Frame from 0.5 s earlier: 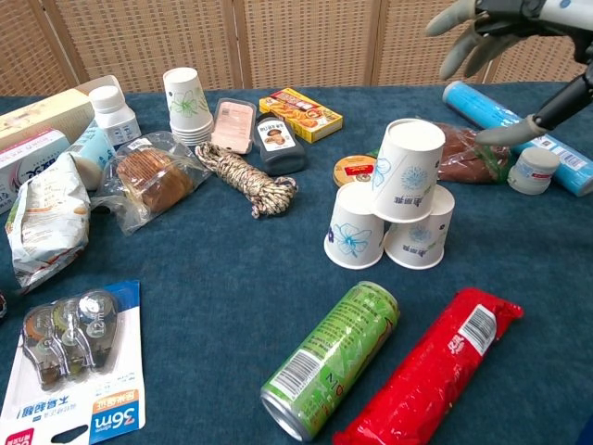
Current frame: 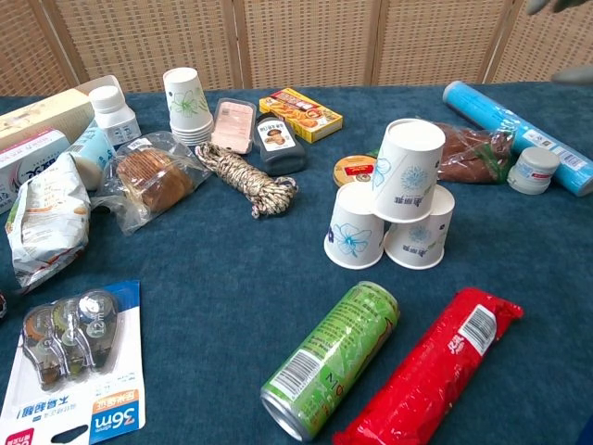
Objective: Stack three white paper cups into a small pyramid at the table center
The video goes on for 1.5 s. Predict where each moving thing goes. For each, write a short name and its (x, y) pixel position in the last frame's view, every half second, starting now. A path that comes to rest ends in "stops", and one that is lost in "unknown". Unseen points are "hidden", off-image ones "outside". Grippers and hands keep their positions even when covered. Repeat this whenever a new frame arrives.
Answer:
robot's right hand: (552, 30) outside outside outside

